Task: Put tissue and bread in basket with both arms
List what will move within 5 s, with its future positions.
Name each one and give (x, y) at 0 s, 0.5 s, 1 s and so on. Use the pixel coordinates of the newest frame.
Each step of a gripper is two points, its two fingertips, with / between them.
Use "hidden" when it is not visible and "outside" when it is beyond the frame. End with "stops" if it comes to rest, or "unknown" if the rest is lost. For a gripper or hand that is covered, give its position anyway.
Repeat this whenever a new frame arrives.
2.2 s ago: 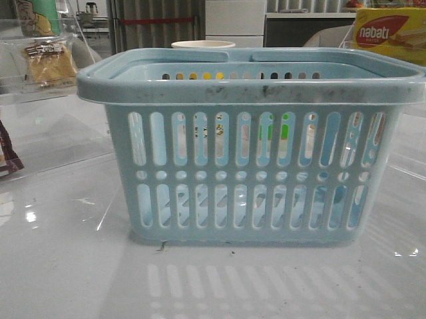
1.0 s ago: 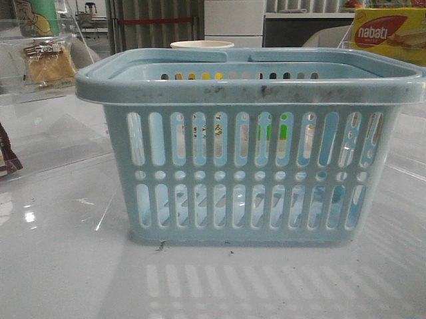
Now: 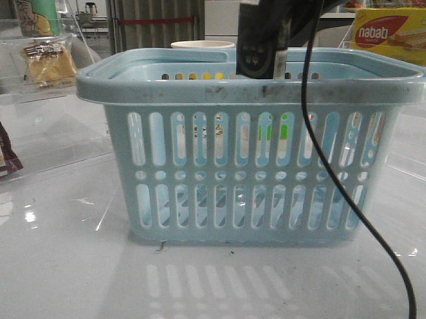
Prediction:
black tissue pack: (262, 43) (283, 122) (303, 202) stops
bread in clear wrapper: (49, 64) (49, 64) (49, 64) (49, 64) (49, 64) (49, 64) (49, 64) (50, 64) (52, 64) (55, 64) (40, 25)
left gripper: outside outside outside outside outside outside outside (34, 41)/(23, 32) (46, 54)/(35, 47) (56, 66)/(46, 58) (37, 18)/(30, 14)

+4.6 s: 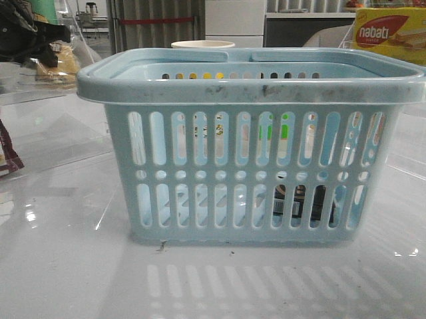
bread in clear wrapper: (56, 63) (35, 14) hidden hidden (238, 155) stops
left gripper: (55, 65)/(48, 58) (31, 4)/(24, 1) outside outside (240, 23)/(198, 22) outside outside outside outside outside outside

